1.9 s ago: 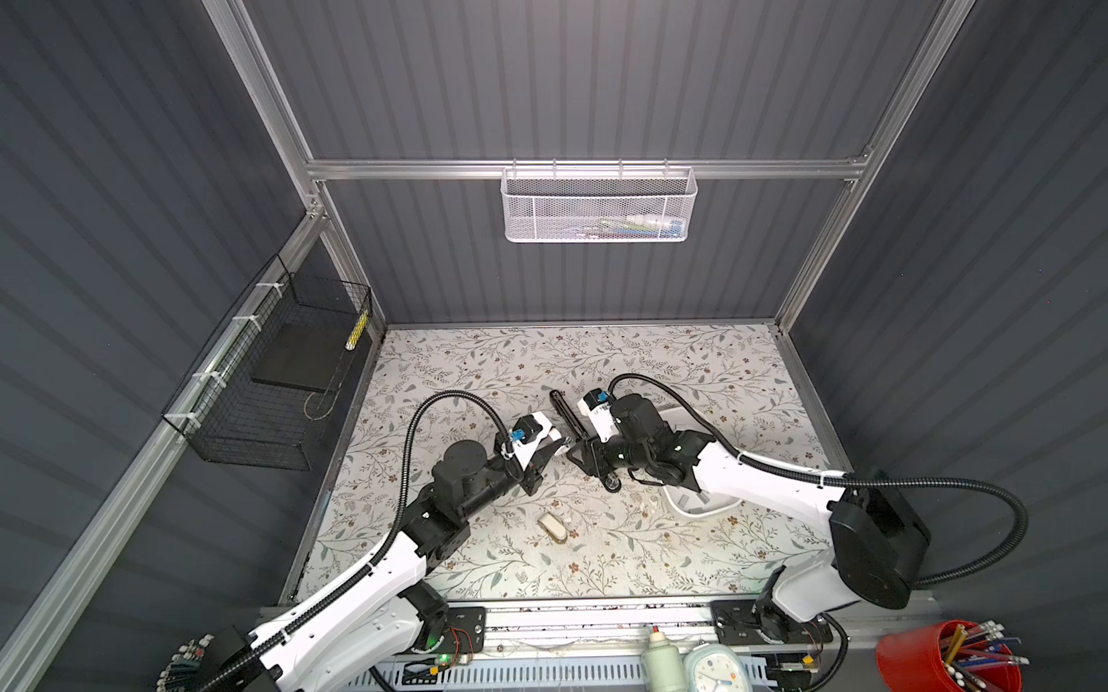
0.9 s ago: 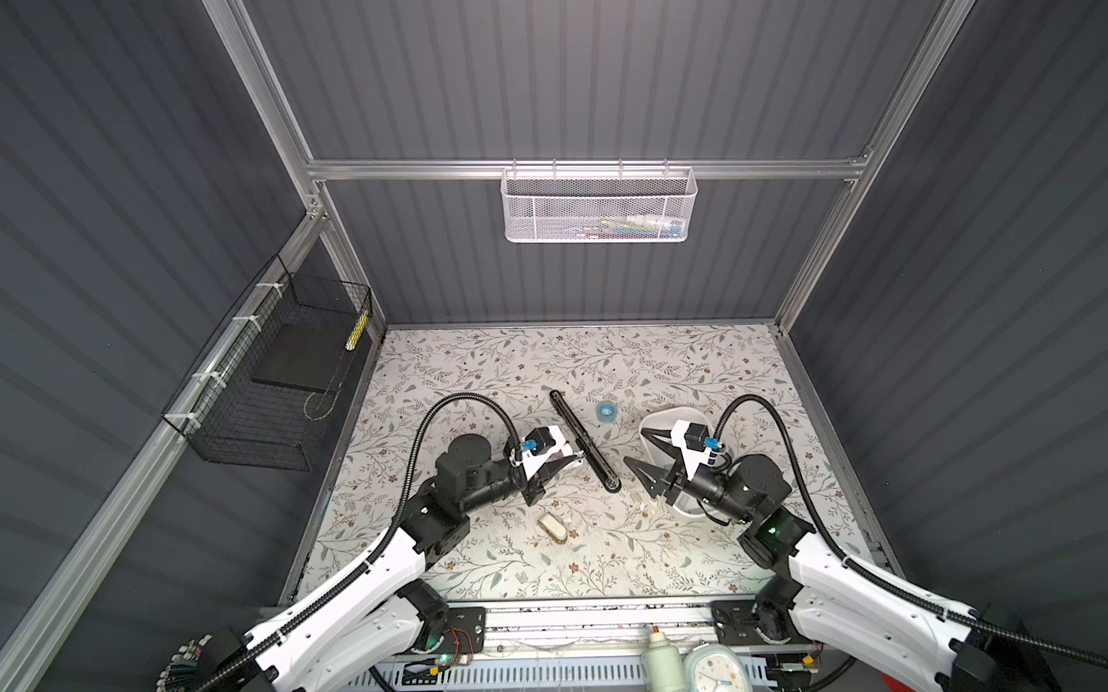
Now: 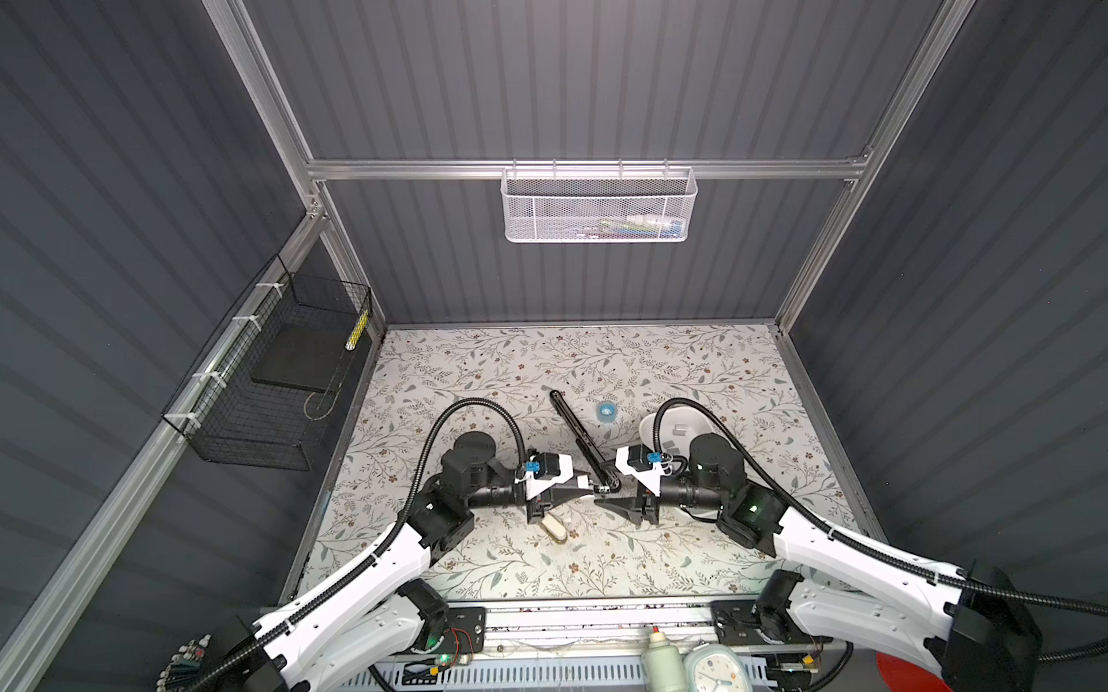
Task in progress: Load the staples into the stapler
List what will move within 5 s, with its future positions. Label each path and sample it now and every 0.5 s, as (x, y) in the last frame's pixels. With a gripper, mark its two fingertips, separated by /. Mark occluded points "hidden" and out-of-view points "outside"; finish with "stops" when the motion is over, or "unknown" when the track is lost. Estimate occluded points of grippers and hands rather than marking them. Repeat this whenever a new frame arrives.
small pink stapler: (589, 486) (590, 488) (589, 488) (601, 450) (575, 415) (575, 434) (576, 452) (576, 471) stops
robot's left gripper: (590, 477)/(592, 491) (594, 483)/(594, 497) (594, 482)/(595, 496) (551, 417)/(584, 459) (512, 410)/(556, 435) (502, 410)/(548, 431) (500, 407)/(546, 422) (498, 405)/(546, 419) (508, 402)/(555, 420) (482, 397)/(529, 405) (510, 396)/(556, 416)
robot's right gripper: (595, 502)/(600, 468) (590, 510)/(592, 477) (588, 506)/(588, 489) (596, 466)/(602, 454) (571, 437)/(580, 431) (572, 474)/(582, 468) (572, 476)/(582, 471) (569, 472)/(586, 464) (582, 451)/(606, 441) (633, 413)/(676, 410) (650, 423)/(692, 417)

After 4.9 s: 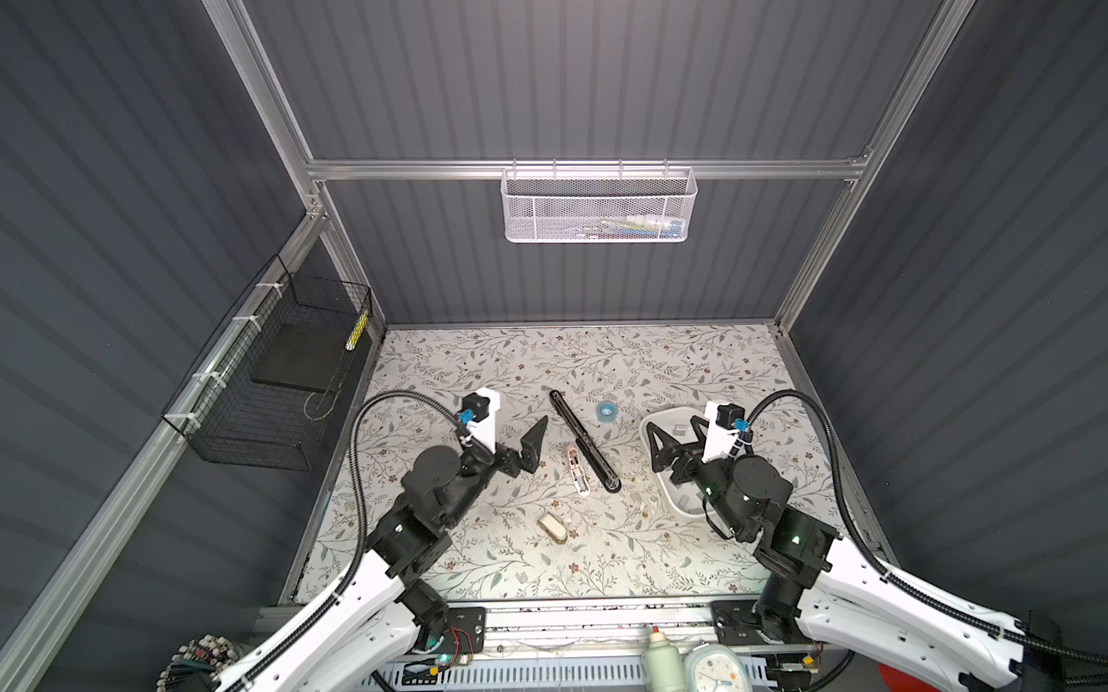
robot's left gripper: (501, 399)/(548, 419) (531, 446)/(563, 463) (548, 433)/(576, 452) (569, 418)/(576, 452) (572, 502)/(557, 530) (566, 529)/(547, 550) (563, 530)/(547, 549) (568, 522)/(552, 542) (561, 524)/(550, 537) (572, 511)/(566, 521) (601, 454)/(601, 467)
robot's right gripper: (649, 423)/(691, 416) (643, 415)/(688, 410) (644, 417)/(690, 413) (664, 408)/(710, 411) stops

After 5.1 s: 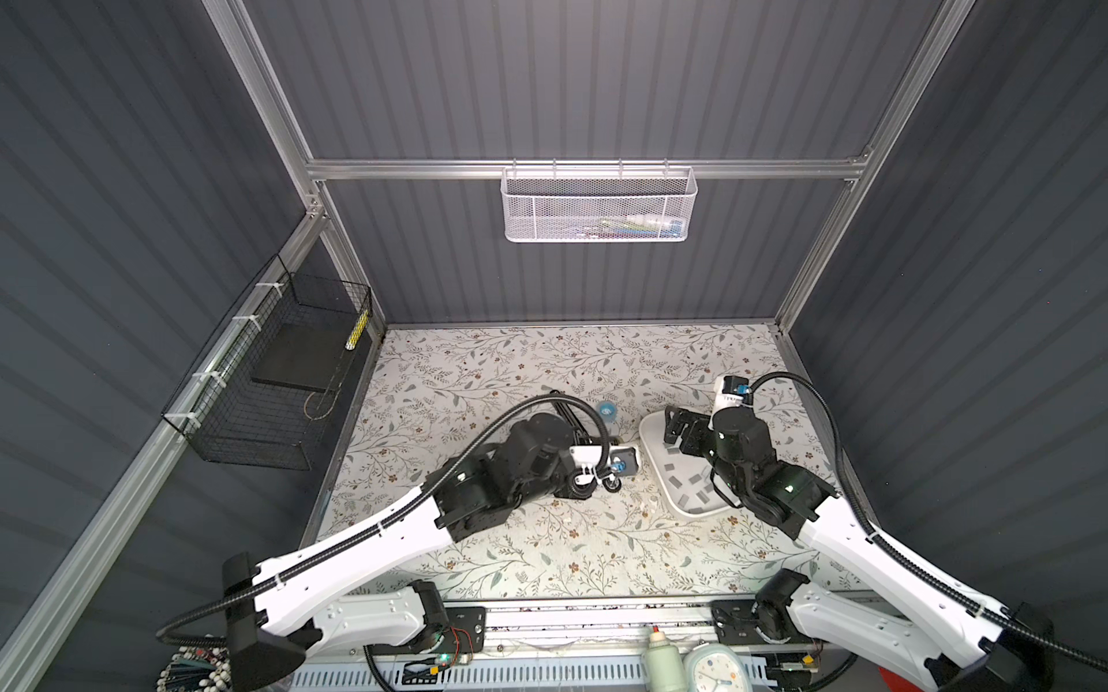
robot's left gripper: (604, 441)/(607, 454) (561, 447)/(568, 457) (583, 457)/(588, 466) (578, 453)/(584, 463) (581, 458)/(587, 469) (580, 459)/(586, 470) (575, 454)/(581, 464) stops
robot's right gripper: (668, 408)/(711, 417) (649, 416)/(686, 418) (612, 430)/(642, 422) (614, 430)/(639, 421) (603, 439)/(627, 429) (594, 444)/(617, 434) (586, 445)/(606, 436) (581, 446)/(599, 437) stops

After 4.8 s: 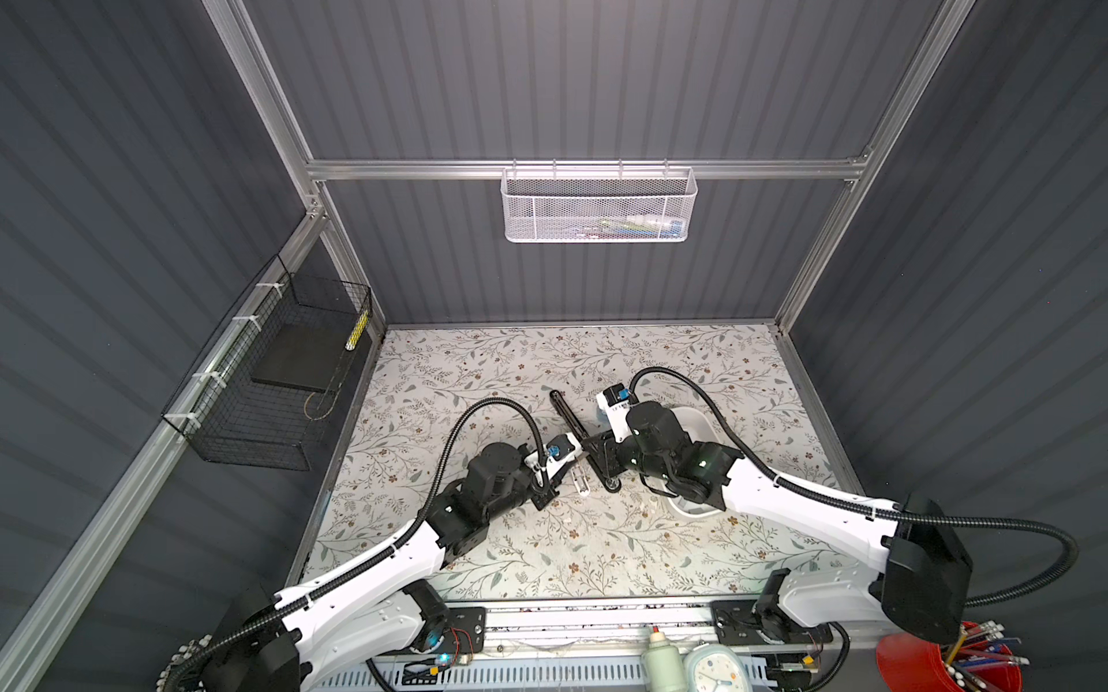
small beige stapler: hidden hidden hidden (578, 453) (579, 455) (579, 454) (578, 454) (579, 456) (586, 463) (599, 480) (599, 497)
robot's left gripper: (568, 451)/(575, 461) (568, 451)/(574, 461) (569, 448)/(576, 458) (571, 452)/(578, 462) (570, 451)/(577, 462) (570, 452)/(577, 463) (568, 451)/(575, 462) (568, 451)/(574, 462) (577, 452)/(583, 463) (591, 465)/(595, 477) (597, 482)/(599, 495)
robot's right gripper: (584, 443)/(593, 440) (586, 443)/(596, 439) (587, 449)/(600, 445) (582, 451)/(598, 446) (593, 441)/(614, 434) (620, 428)/(646, 419) (598, 429)/(625, 414) (583, 416)/(610, 398) (611, 492)/(632, 466) (599, 506)/(616, 471) (596, 515)/(611, 479)

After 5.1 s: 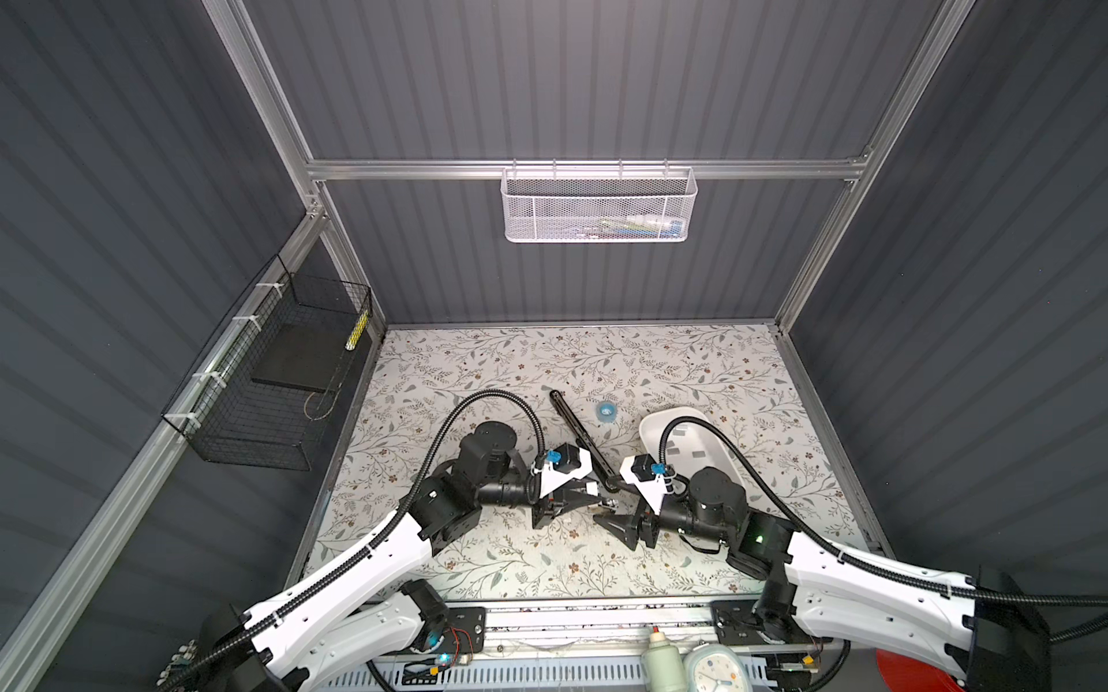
small beige stapler: (599, 498) (596, 497) (602, 486) hidden hidden hidden hidden hidden (554, 479) stops
robot's left gripper: (598, 486)/(599, 499) (601, 494)/(601, 508) (598, 486)/(600, 504) (519, 421)/(562, 449) (452, 423)/(505, 423) (449, 427)/(502, 424) (447, 427)/(500, 424) (441, 429)/(493, 419) (472, 427)/(516, 420) (503, 411)/(552, 415) (468, 442)/(517, 443)
robot's right gripper: (594, 517)/(608, 482) (591, 523)/(598, 493) (591, 515)/(594, 501) (576, 480)/(585, 473) (547, 483)/(559, 479) (547, 481)/(559, 478) (545, 481)/(563, 477) (539, 475)/(579, 468) (577, 437)/(624, 434) (676, 424)/(722, 435) (685, 442)/(702, 447)

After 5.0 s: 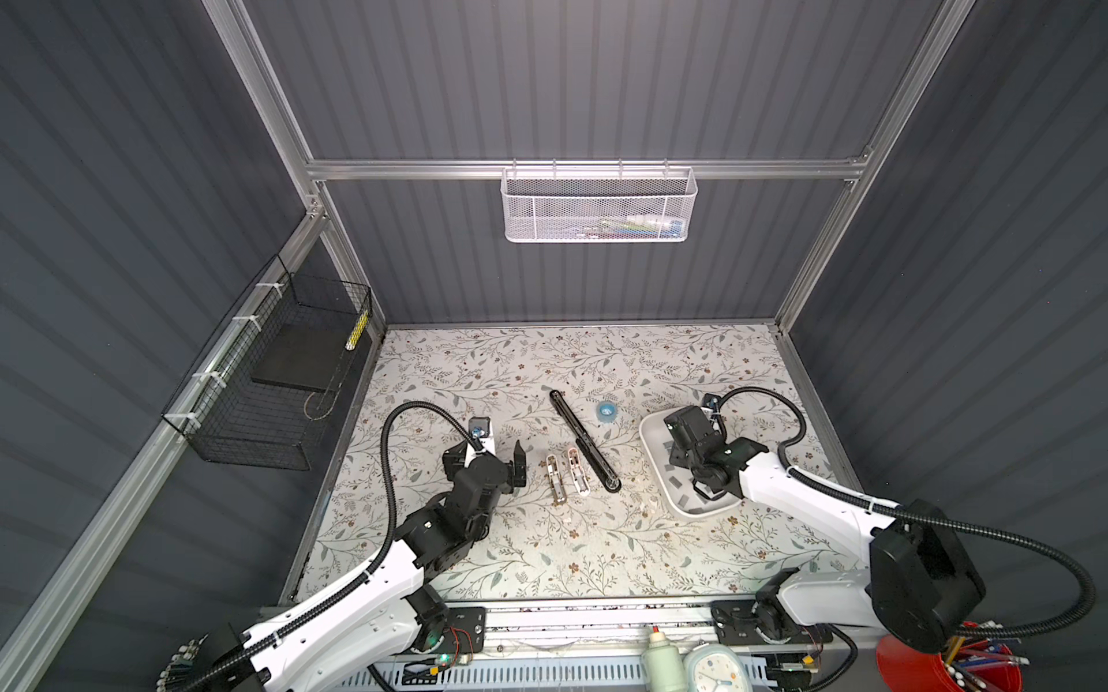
robot's left gripper: (468, 442)/(517, 443) (450, 463)/(499, 458) (453, 480)/(501, 475) stops
robot's right gripper: (685, 442)/(702, 447) (691, 458)/(705, 462) (675, 475)/(687, 479) (651, 468)/(663, 472) (637, 448)/(653, 453) (650, 436)/(669, 441) (653, 431)/(673, 438) (652, 436)/(671, 443) (646, 436)/(664, 442) (637, 427)/(653, 433) (644, 433)/(662, 438)

